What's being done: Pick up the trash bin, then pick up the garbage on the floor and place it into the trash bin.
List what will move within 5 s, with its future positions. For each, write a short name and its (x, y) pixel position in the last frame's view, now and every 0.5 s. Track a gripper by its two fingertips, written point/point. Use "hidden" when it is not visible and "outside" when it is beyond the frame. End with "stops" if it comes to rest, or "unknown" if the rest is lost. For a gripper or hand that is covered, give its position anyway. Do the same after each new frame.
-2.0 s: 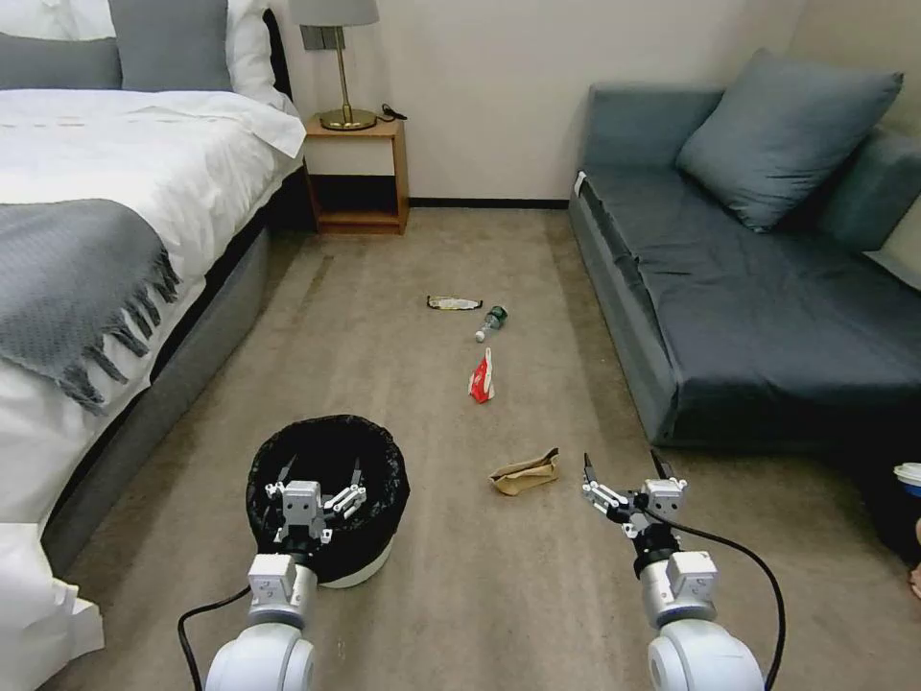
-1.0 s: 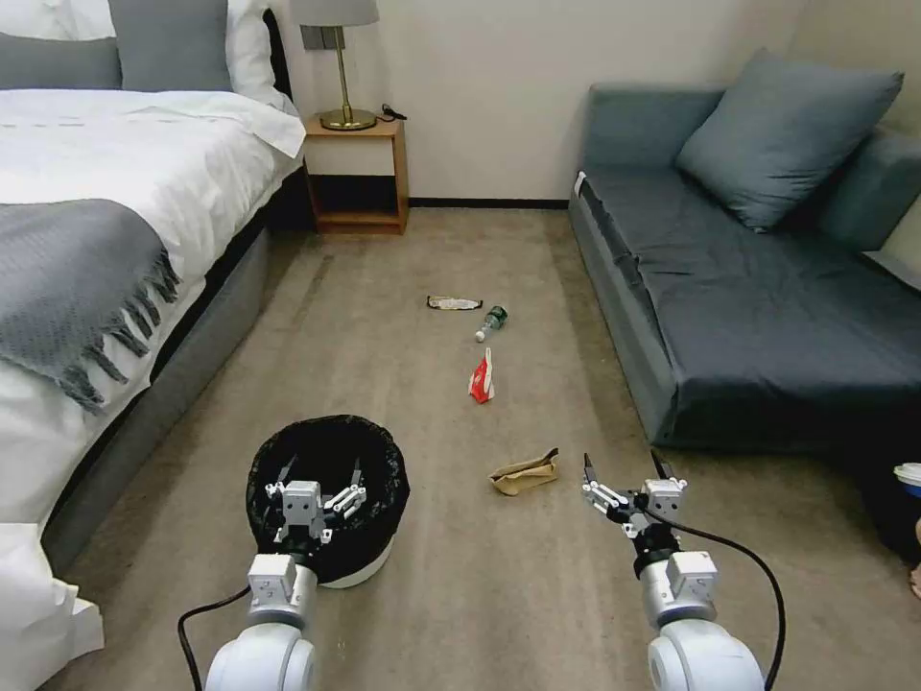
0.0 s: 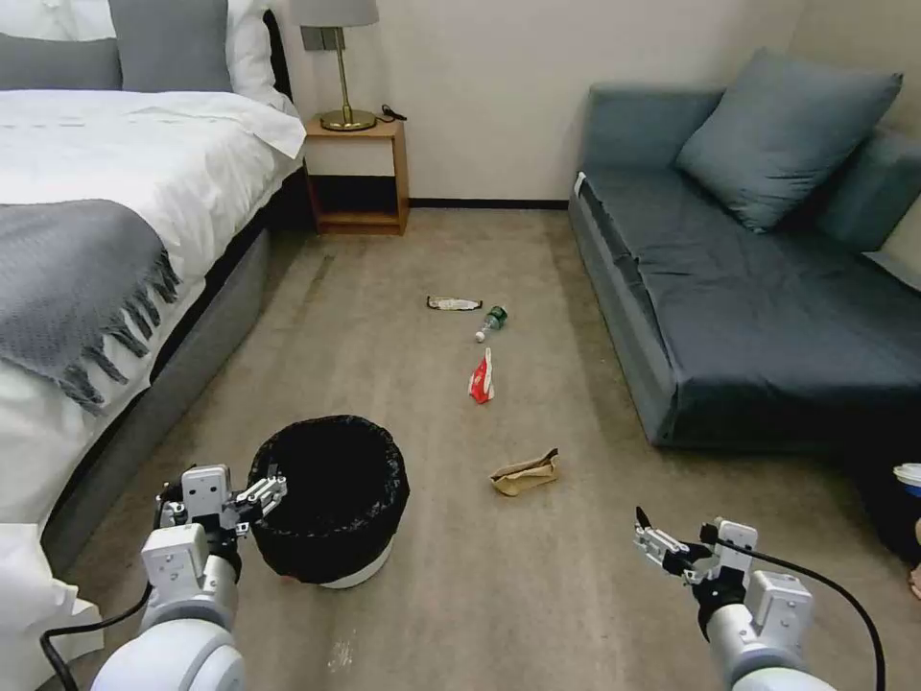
trash bin with black liner: (328, 500) (328, 500) (328, 500) (328, 500) (328, 500) (328, 500) (329, 505) (316, 505) (283, 496) (250, 488) (253, 490)
robot's left gripper: (197, 471)/(277, 459) (194, 469)/(271, 458) (195, 486)/(266, 471) (213, 509)/(277, 490) (221, 522)/(282, 499) (241, 527)/(286, 507) (264, 526)/(276, 520) (248, 520)/(249, 519) (204, 509)/(205, 508) (172, 486)/(174, 486) (175, 490)/(177, 490)
robot's right gripper: (714, 524)/(640, 509) (719, 517)/(646, 502) (730, 518)/(654, 503) (738, 519)/(659, 503) (737, 517)/(658, 502) (732, 515)/(653, 501) (741, 515)/(661, 500) (728, 519)/(649, 505) (720, 518)/(644, 503) (710, 517)/(636, 502) (707, 517)/(634, 502)

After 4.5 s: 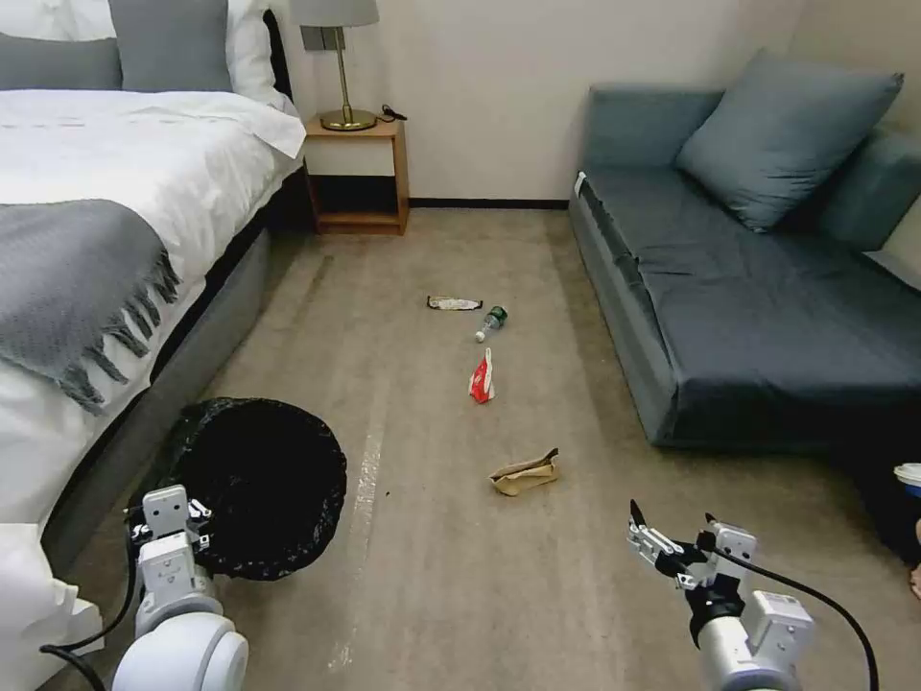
trash bin with black liner: (250, 488) (253, 490) (256, 492) (259, 491) (261, 490) (262, 490) (263, 490) (262, 492) (258, 495) (257, 498) (262, 511)
brown paper bag: (525, 474) (527, 484) (528, 494) (531, 516) (533, 538) (536, 565) (539, 595) (542, 624) (545, 645) stops
red and white wrapper: (482, 379) (483, 385) (484, 392) (484, 406) (485, 420) (485, 437) (485, 456) (485, 474) (486, 488) stops
plastic bottle with green label: (491, 322) (492, 328) (494, 333) (494, 343) (495, 353) (495, 365) (495, 378) (495, 391) (497, 400) stops
robot's left gripper: (172, 486)/(174, 486) (175, 490)/(177, 490) (180, 487)/(181, 487) (184, 485)/(186, 485) (187, 485)/(188, 485) (191, 487)/(192, 486) (191, 486)/(192, 486) (189, 487)/(190, 487) (183, 493)/(184, 493) (186, 487)/(188, 487) (189, 510)/(190, 510)
robot's right gripper: (710, 517)/(636, 502) (707, 517)/(634, 502) (706, 517)/(634, 502) (705, 517)/(633, 502) (701, 518)/(629, 503) (701, 519)/(630, 505) (700, 520)/(629, 507) (699, 524)/(627, 514) (689, 515)/(623, 529) (648, 487)/(601, 524) (600, 520)/(571, 572)

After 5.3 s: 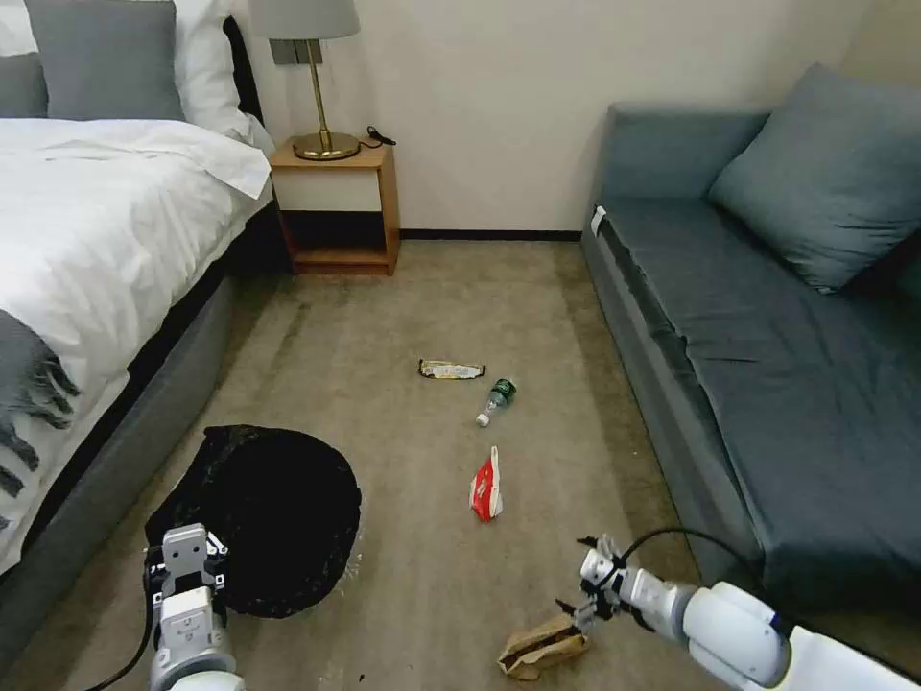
trash bin with black liner: (259, 520) (263, 517) (265, 523) (272, 528) (272, 534) (281, 529) (288, 523) (290, 513) (299, 514) (302, 511) (288, 508)
brown paper bag: (545, 645) (545, 645) (545, 645) (544, 632) (548, 626) (492, 518) (424, 440) (312, 482) (305, 489) (312, 514) (296, 524)
robot's left gripper: (188, 513)/(189, 512) (192, 509)/(193, 508) (195, 514)/(196, 514) (203, 518)/(204, 518) (202, 523)/(203, 523) (203, 521)/(204, 521) (217, 511)/(218, 510) (221, 503)/(222, 502) (233, 504)/(234, 504) (235, 501)/(236, 501) (218, 499)/(220, 499)
robot's right gripper: (578, 545)/(557, 603) (576, 581)/(560, 641) (572, 596)/(559, 647) (568, 614)/(563, 632) (570, 623)/(570, 624) (536, 510)/(536, 511) (451, 440)/(450, 441) (338, 493)/(337, 494) (331, 496)/(331, 496) (355, 490)/(335, 510) (382, 464)/(341, 507)

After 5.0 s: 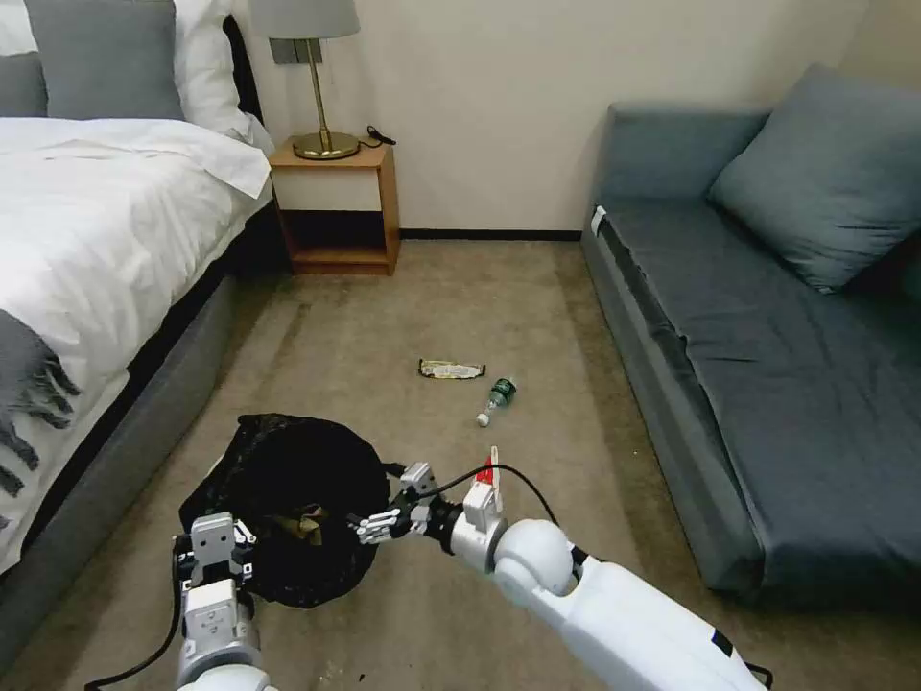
red and white wrapper: (486, 488) (486, 488) (486, 488) (486, 488) (483, 486) (480, 484) (469, 452) (437, 421) (383, 425) (342, 457) (326, 484)
robot's right gripper: (382, 464)/(341, 507) (430, 449)/(393, 485) (476, 441)/(439, 469) (507, 463)/(470, 488) (503, 479)/(477, 499) (493, 489)/(486, 494) (487, 476)/(487, 476) (445, 419)/(445, 419) (382, 458)/(382, 458) (343, 485)/(343, 485) (344, 495)/(342, 496)

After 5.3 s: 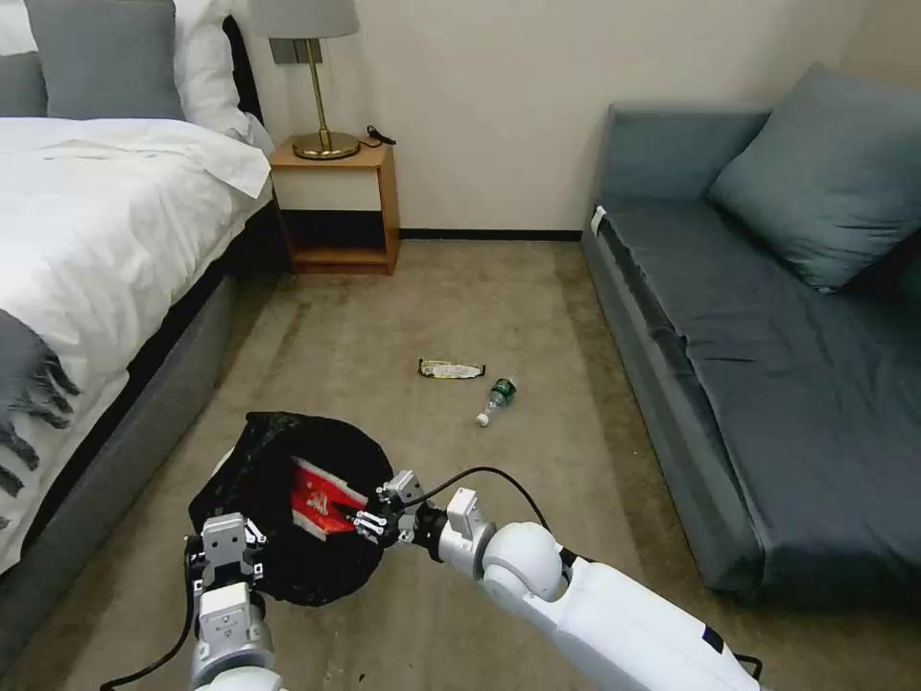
trash bin with black liner: (295, 507) (286, 510) (280, 509) (275, 508) (275, 511) (277, 515) stops
plastic bottle with green label: (497, 400) (497, 400) (497, 400) (497, 400) (497, 408) (498, 418) (500, 431) (503, 454) (506, 480) (509, 507) (512, 534)
robot's left gripper: (228, 497)/(229, 497) (218, 500)/(219, 500) (209, 504)/(210, 504) (205, 501)/(206, 501) (207, 505)/(207, 504) (211, 507)/(212, 507) stops
robot's right gripper: (352, 487)/(337, 503) (382, 460)/(341, 501) (446, 412)/(398, 435) (493, 426)/(445, 437) (503, 425)/(456, 435) (504, 428)/(458, 437) (503, 434)/(456, 444) (505, 437)/(459, 446) (507, 440)/(460, 450) (505, 442)/(459, 452) (500, 443)/(454, 455)

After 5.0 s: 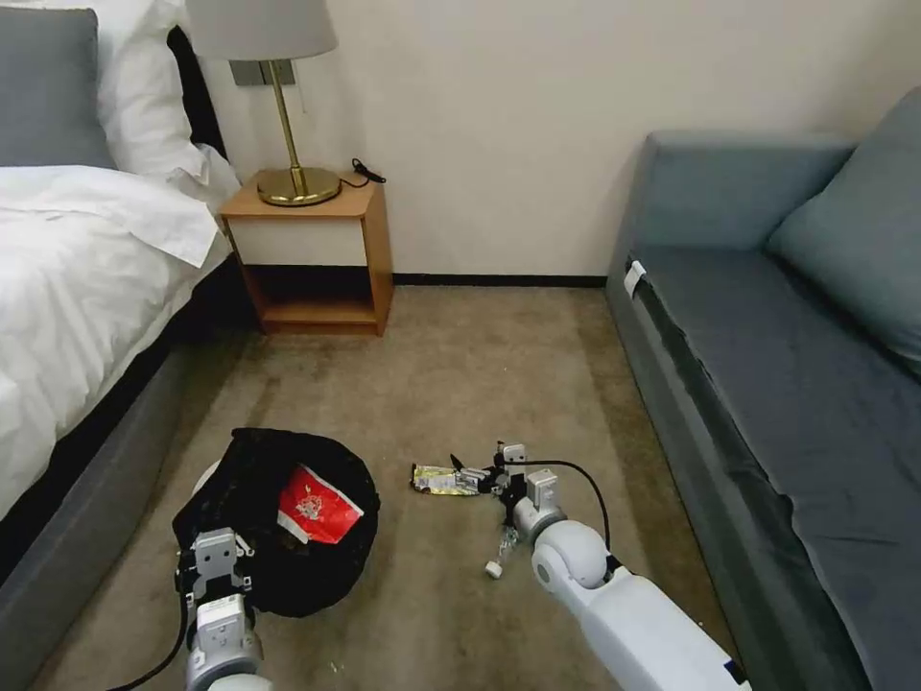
robot's left gripper: (215, 513)/(215, 512) (211, 512)/(211, 512) (210, 514)/(211, 514) (213, 517)/(214, 517) (216, 520)/(216, 520) (215, 525)/(216, 525) stops
robot's right gripper: (500, 443)/(454, 455) (506, 448)/(460, 461) (547, 486)/(499, 495) (533, 516)/(485, 523) (538, 523)/(495, 530) (525, 527)/(509, 530) (520, 528)/(515, 528) (517, 530)/(517, 530) (522, 527)/(514, 528) (535, 527)/(503, 534) (544, 534)/(500, 545)

